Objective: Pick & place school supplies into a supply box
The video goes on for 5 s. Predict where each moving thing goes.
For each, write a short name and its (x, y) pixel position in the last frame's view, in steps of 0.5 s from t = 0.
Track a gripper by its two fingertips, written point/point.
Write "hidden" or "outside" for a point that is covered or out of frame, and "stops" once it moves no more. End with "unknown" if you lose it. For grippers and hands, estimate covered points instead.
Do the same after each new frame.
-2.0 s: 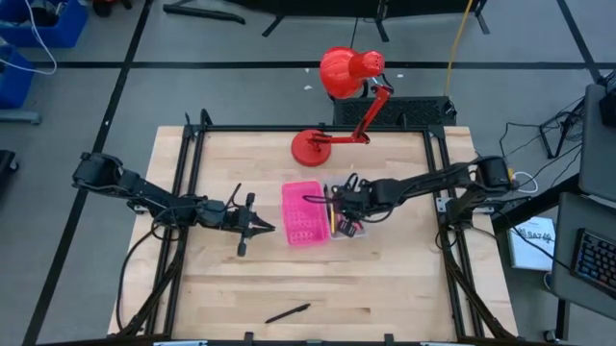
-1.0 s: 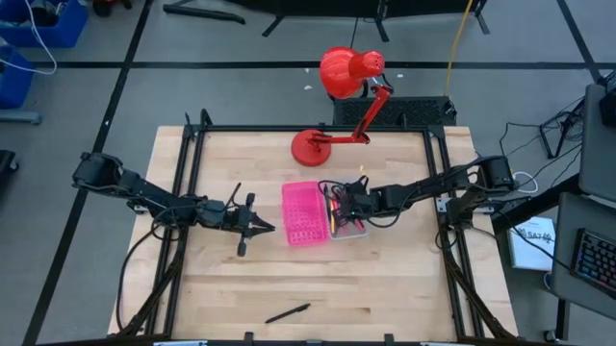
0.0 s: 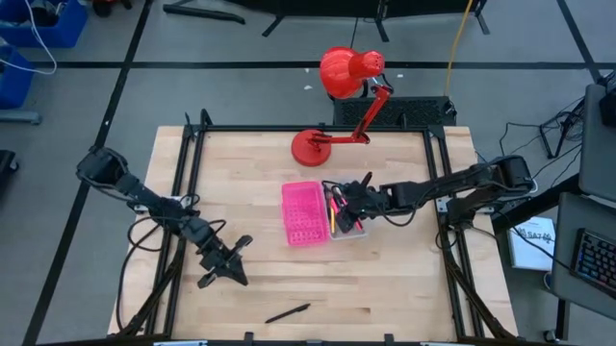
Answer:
robot's left gripper: (246, 287)/(246, 287) (248, 284)/(246, 287) (252, 280)/(241, 292) (253, 280)/(251, 281) (263, 262)/(262, 264) (267, 254)/(265, 259) stops
robot's right gripper: (336, 212)/(342, 207) (336, 214)/(342, 209) (336, 214)/(342, 208) (335, 214)/(341, 208) (334, 214)/(338, 207) (351, 212)/(351, 212) (372, 218)/(372, 218) (364, 233)/(364, 233) (371, 229)/(371, 229) (324, 270)/(324, 270) (302, 313)/(300, 307)

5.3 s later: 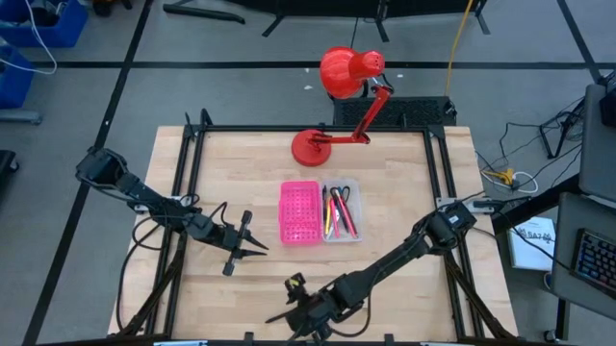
black pen: (289, 313) (289, 313) (289, 313) (291, 308) (296, 293) (305, 266) (323, 225) (334, 204) (337, 206) (339, 212) (337, 216)
robot's left gripper: (268, 250)/(267, 255) (270, 246)/(269, 251) (271, 244)/(270, 249) (271, 244)/(270, 249) (271, 244)/(270, 249) (271, 244)/(270, 249) (271, 244)/(270, 249) (271, 244)/(270, 249) (271, 245)/(270, 249) (271, 242)/(270, 246) (273, 237)/(272, 241)
robot's right gripper: (296, 318)/(289, 303) (294, 316)/(287, 302) (302, 315)/(295, 301) (301, 305)/(300, 302) (302, 294)/(302, 293) (307, 278)/(306, 277) (334, 218)/(333, 217) (357, 175)/(356, 175) (345, 183)/(344, 182) (344, 199)/(343, 199) (341, 204)/(340, 204)

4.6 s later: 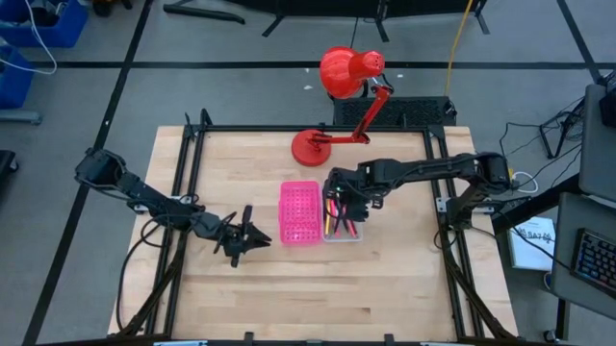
robot's left gripper: (272, 241)/(270, 245) (272, 238)/(271, 242) (272, 241)/(270, 244) (272, 241)/(270, 245) (272, 241)/(270, 245) (272, 240)/(270, 245) (272, 235)/(271, 240) (253, 214)/(253, 214) (241, 199)/(241, 199) (232, 210)/(232, 211) (237, 230)/(237, 230)
robot's right gripper: (343, 200)/(342, 200) (341, 204)/(341, 203) (339, 201)/(339, 201) (342, 203)/(338, 202) (339, 198)/(335, 197) (330, 201)/(328, 197) (359, 177)/(359, 177) (386, 191)/(386, 191) (388, 201)/(388, 201) (387, 205)/(387, 205) (386, 206)/(386, 206)

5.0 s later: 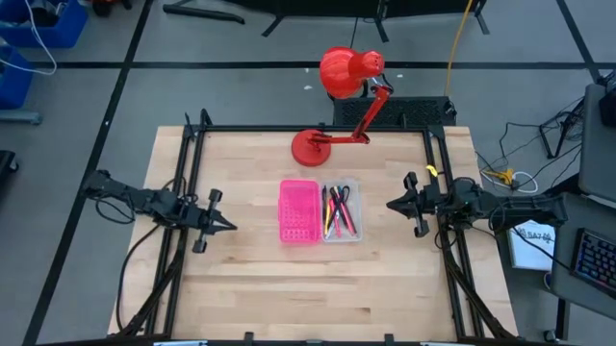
robot's left gripper: (237, 230)/(237, 230) (244, 215)/(244, 215) (247, 212)/(247, 215) stops

